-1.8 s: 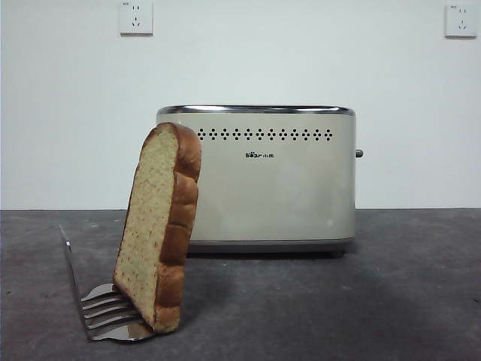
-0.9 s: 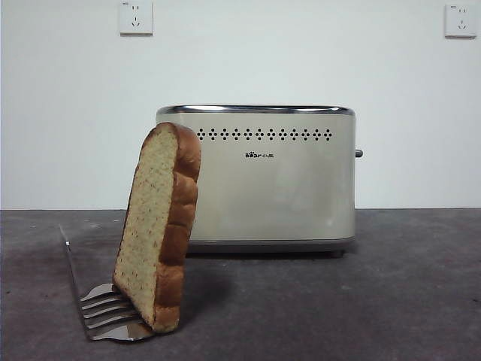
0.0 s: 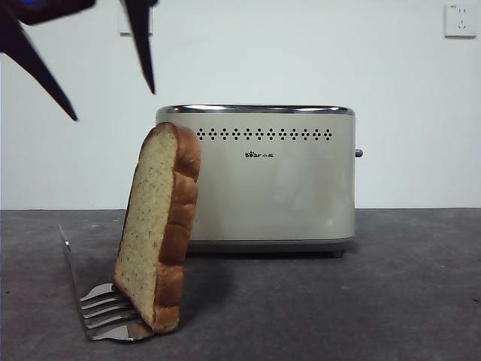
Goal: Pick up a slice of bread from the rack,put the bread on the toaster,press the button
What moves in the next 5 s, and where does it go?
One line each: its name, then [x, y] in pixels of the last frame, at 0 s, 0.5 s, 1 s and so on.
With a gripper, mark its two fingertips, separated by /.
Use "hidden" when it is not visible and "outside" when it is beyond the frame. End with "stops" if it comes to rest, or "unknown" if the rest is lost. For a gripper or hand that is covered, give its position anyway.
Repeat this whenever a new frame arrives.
slice of bread: [156, 226] [156, 226] [156, 226] [156, 226] [146, 225] [130, 225] [112, 204] [121, 98] [202, 2] [216, 4] [237, 26]
left gripper: [77, 120]/[154, 94] [130, 130]/[198, 106] [118, 150]/[212, 122] [101, 162]/[211, 134] [83, 159]/[169, 139] [92, 148]/[123, 141] [87, 125]/[109, 124] [78, 43]/[104, 44] outside outside outside

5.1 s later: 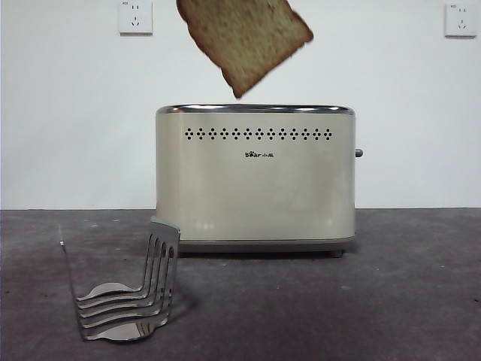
slice of bread: [242, 32] [252, 54] [245, 64] [243, 63] [244, 60] [235, 55] [229, 55] [237, 74] [248, 98] [251, 115] [256, 125]
left gripper: outside [231, 20]/[232, 17] [222, 36]/[224, 33] [219, 36]/[221, 33] [222, 30]/[224, 27] [216, 22]/[217, 19] [212, 21]/[213, 18] [222, 40]/[223, 37] [241, 66]/[242, 63] [252, 85]/[253, 81] outside

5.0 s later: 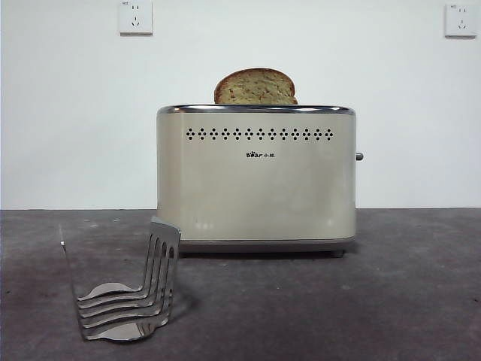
slice of bread: [256, 125] [256, 125] [256, 125] [256, 125] [256, 125] [256, 134] [256, 154] [256, 160] [256, 156] [256, 125] [256, 125]
grey toaster lever: [359, 156] [359, 156] [359, 156] [359, 156] [359, 156] [359, 165] [359, 188] [359, 194] [358, 183] [359, 156] [359, 156]
right gripper: outside outside outside [403, 92]/[406, 95] [362, 118]/[364, 121] [353, 152]/[354, 156] [350, 178]/[352, 181] [350, 183]/[351, 188] [354, 174]/[356, 178] [376, 91]/[378, 94] outside

